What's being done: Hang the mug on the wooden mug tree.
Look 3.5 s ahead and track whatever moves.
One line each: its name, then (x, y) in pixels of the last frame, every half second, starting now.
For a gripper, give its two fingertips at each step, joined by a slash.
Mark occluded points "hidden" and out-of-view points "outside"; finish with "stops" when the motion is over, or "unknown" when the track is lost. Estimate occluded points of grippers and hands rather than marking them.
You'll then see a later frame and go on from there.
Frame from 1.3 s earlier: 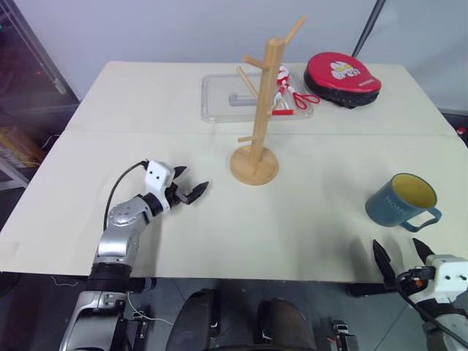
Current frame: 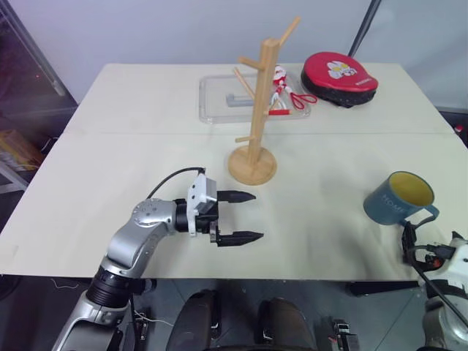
blue mug with yellow interior: (401, 200) (401, 200) (381, 200) (309, 177) (290, 143) (273, 134) (273, 136) (273, 138)
left gripper: (256, 197)/(264, 235) (256, 196)/(264, 234) (249, 192)/(258, 228) (224, 180)/(235, 210) (197, 152)/(215, 177) (179, 144)/(199, 167) (161, 142)/(184, 160) (142, 141)/(168, 152)
right gripper: (407, 222)/(453, 231) (414, 218)/(443, 225) (401, 209)/(413, 211) (335, 164)/(339, 160) (312, 123)/(315, 118) (293, 112)/(296, 107) (304, 113)/(317, 103) (315, 113)/(338, 99)

